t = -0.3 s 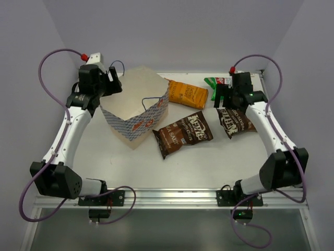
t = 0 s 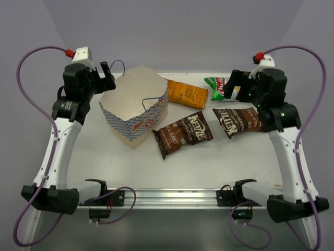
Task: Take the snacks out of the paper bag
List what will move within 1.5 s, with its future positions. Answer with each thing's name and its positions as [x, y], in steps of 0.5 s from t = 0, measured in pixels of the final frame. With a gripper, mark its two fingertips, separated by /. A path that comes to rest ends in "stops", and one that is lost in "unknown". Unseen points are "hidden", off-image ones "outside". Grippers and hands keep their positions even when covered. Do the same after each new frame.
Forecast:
robot's left gripper: [92, 81]/[113, 77] [60, 90]/[86, 87] [57, 113]/[83, 108] [55, 125]/[81, 119]
robot's right gripper: [225, 87]/[246, 89] [258, 109]/[286, 106] [266, 135]/[294, 130] [266, 142]/[293, 135]

